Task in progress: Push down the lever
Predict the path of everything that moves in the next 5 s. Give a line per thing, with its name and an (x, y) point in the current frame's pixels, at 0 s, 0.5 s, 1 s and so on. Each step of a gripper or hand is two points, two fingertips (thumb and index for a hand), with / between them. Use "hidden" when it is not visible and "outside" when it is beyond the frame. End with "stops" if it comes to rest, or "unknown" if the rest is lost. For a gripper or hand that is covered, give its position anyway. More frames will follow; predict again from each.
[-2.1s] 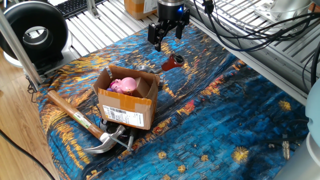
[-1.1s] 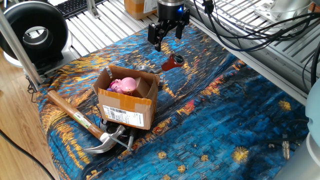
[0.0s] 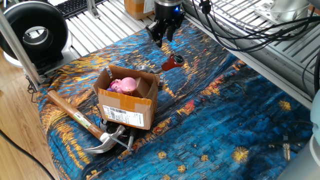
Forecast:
gripper: (164, 44)/(165, 44) (162, 42)/(162, 41) (167, 40)/(167, 40) (173, 40)/(173, 40) (176, 44)/(177, 44) (185, 49)/(185, 49) (190, 52)/(191, 51) (191, 57)/(191, 57) (186, 66)/(187, 64) (188, 73)/(189, 70) (184, 75)/(184, 72)

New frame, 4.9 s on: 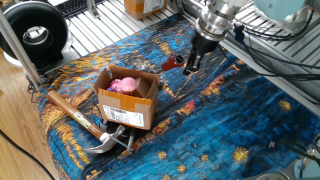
red-handled lever: (169, 64) (168, 64) (166, 62) (166, 62) (166, 62) (165, 62) (163, 61) (161, 60) (157, 60) (151, 58) (142, 57)
human hand with wristwatch: outside outside outside outside outside (83, 23)/(97, 28) (91, 47)/(105, 50) (99, 71)/(114, 71) stops
gripper: (185, 74)/(186, 72) (177, 75)/(177, 73) (174, 75)/(174, 73) (174, 74)/(175, 72) (176, 74)/(177, 72) (175, 73)/(175, 71) (169, 70)/(169, 68) (167, 67)/(167, 65) (164, 64)/(165, 62) (157, 61)/(158, 59) (145, 60)/(147, 54)

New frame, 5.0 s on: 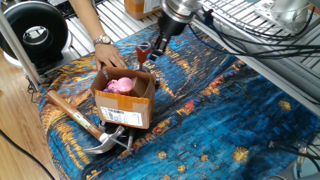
red-handled lever: (142, 57) (131, 55) (122, 55) (115, 57) (110, 58) (106, 60) (103, 63) (102, 63) (102, 64) (102, 64) (100, 66)
gripper: (148, 59)/(149, 56) (131, 57)/(134, 49) (123, 53)/(125, 48) (114, 56)/(117, 50) (109, 56)/(111, 51) (107, 59)/(110, 54) (106, 64)/(109, 59) (109, 70)/(111, 65) (111, 74)/(112, 69) (109, 67)/(110, 64) (105, 64)/(107, 60)

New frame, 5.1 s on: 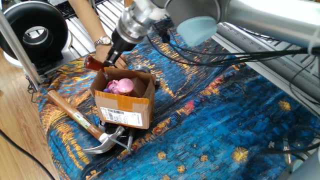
red-handled lever: (99, 66) (96, 72) (95, 75) (95, 78) (95, 81) stops
open cardboard box with toys: (124, 98) (124, 98) (124, 98) (123, 98) (123, 98) (125, 98) (130, 98) (133, 98) (136, 99) stops
gripper: (102, 64)/(104, 61) (96, 67)/(98, 64) (95, 71)/(98, 68) (96, 75)/(98, 72) (100, 81)/(102, 78) (105, 84)/(107, 81) (110, 82)/(111, 79) (112, 79)/(113, 77) stops

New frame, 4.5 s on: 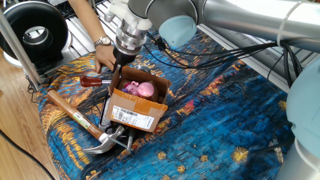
human hand with wristwatch: (98, 73)/(115, 71) (98, 73)/(115, 71) (98, 73)/(115, 71) (98, 73)/(114, 71) (98, 73)/(114, 71) (99, 73)/(115, 71) (99, 72)/(115, 69) (89, 60)/(103, 62) (68, 26)/(80, 30) outside outside
gripper: (114, 79)/(116, 77) (115, 79)/(116, 77) (112, 80)/(114, 78) (111, 83)/(113, 80) (111, 84)/(113, 82) (112, 84)/(113, 82) (115, 83)/(116, 81) (119, 78)/(120, 76) (122, 74)/(123, 72) (128, 67)/(129, 66) (136, 62)/(136, 62)

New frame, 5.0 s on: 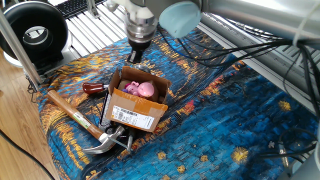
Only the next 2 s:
gripper: (136, 62)/(137, 62) (147, 65)/(148, 64) (157, 65)/(158, 65) (164, 55)/(165, 54) (165, 53)/(165, 52)

